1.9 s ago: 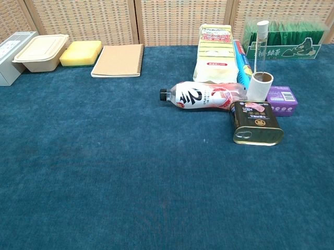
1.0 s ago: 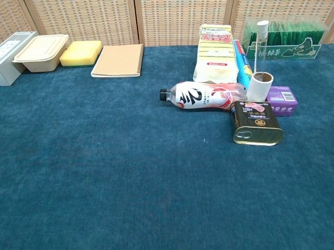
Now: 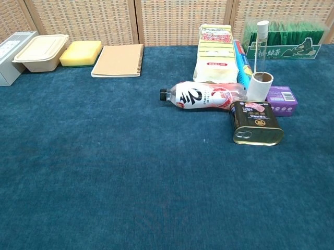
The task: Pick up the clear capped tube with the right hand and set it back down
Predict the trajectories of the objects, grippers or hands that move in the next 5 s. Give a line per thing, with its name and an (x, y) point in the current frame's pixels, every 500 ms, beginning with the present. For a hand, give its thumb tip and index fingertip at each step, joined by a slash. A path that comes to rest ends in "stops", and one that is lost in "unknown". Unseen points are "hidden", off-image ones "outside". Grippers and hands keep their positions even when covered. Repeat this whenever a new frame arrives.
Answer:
five-fingered robot hand: outside (305, 73)/(313, 29) (272, 70)/(279, 33) (258, 69)/(267, 38) (253, 73)/(262, 41) (256, 78)/(262, 45) (257, 77)/(258, 50) (254, 76)/(255, 55) (253, 75)/(255, 57) (250, 75)/(255, 58) (248, 73)/(254, 59)

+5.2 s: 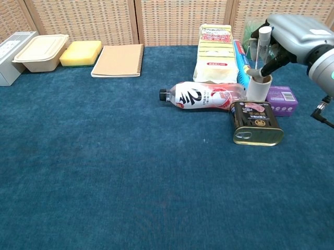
clear capped tube: (261, 64) (258, 63) (256, 59) (254, 52) (254, 44) (256, 35) (259, 30) (260, 24) (261, 16) (274, 11) (294, 8)
five-fingered robot hand: (247, 72)/(254, 59) (243, 70)/(251, 59) (241, 65)/(248, 55) (237, 57)/(246, 49) (236, 46)/(247, 37) (237, 36)/(249, 26) (238, 32)/(252, 22) (241, 26)/(254, 16) (240, 17)/(255, 6) outside outside

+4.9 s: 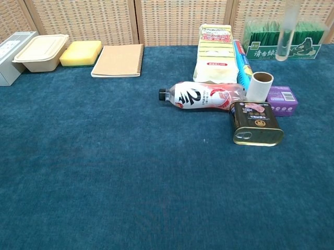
clear capped tube: (292, 8) (307, 13) (308, 26) (310, 14) (307, 26) (289, 26) (258, 14) (242, 11) (251, 12) (266, 18) (275, 27)
five-fingered robot hand: outside (283, 0)/(302, 0) (279, 13)/(300, 0) outside (279, 18)/(299, 3) (261, 17)/(280, 5) (231, 2)/(249, 1) (221, 0)/(237, 0) (229, 3)/(245, 0) (245, 13)/(261, 4) (254, 23)/(270, 12)

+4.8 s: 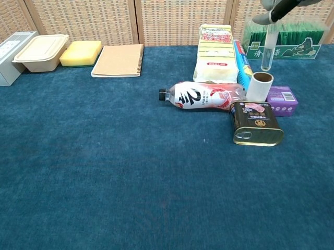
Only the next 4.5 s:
clear capped tube: (273, 23) (277, 30) (271, 36) (264, 43) (257, 50) (255, 52) (255, 57) (254, 62) stops
five-fingered robot hand: (253, 20)/(268, 8) (256, 28)/(271, 17) (251, 34)/(265, 24) (244, 47)/(256, 37) (238, 56)/(249, 47) (237, 58)/(247, 51) (240, 61)/(242, 47) (244, 67)/(239, 39) (262, 52)/(257, 15) outside

